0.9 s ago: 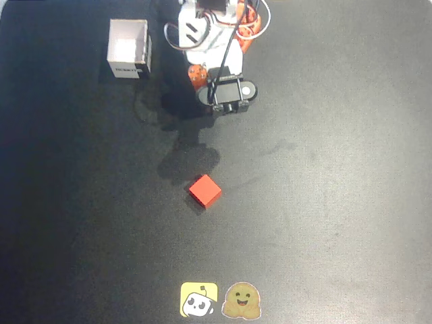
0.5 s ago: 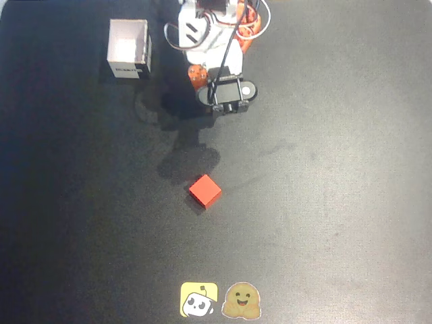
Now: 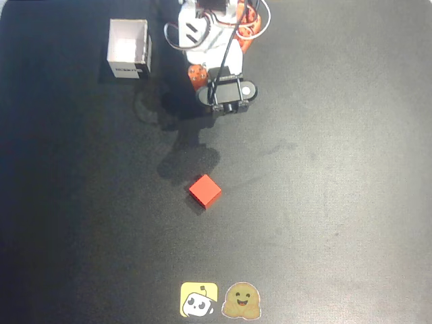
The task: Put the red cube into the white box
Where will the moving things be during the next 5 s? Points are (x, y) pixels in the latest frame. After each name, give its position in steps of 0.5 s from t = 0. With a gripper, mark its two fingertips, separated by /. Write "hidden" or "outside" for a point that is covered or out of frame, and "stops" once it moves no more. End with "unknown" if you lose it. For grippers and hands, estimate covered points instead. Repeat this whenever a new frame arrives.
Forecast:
gripper: (215, 112)/(214, 112) (215, 112)/(214, 112) (215, 112)/(214, 112) (215, 112)/(214, 112) (215, 112)/(214, 112) (211, 114)/(211, 114) (212, 153)/(212, 153) (221, 184)/(212, 188) (226, 184)/(202, 196) (219, 188)/(198, 199) (213, 186)/(200, 190)

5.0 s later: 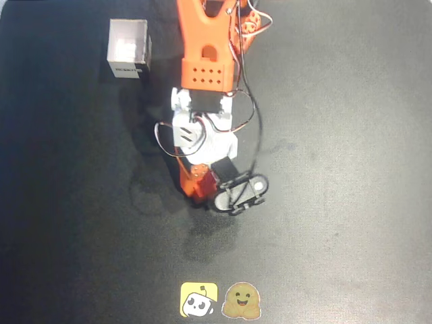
red cube: (203, 188) (145, 137) (108, 65) (117, 34) hidden hidden hidden hidden (134, 47) stops
gripper: (213, 186)/(200, 190) (161, 155)/(147, 151) (118, 73)/(110, 63) (125, 42)/(120, 30) (133, 39)/(130, 25) (119, 41)/(116, 33) (150, 147)/(150, 147) (220, 141)/(220, 141) (224, 135)/(224, 136) (224, 111)/(224, 111) (224, 110)/(224, 110)

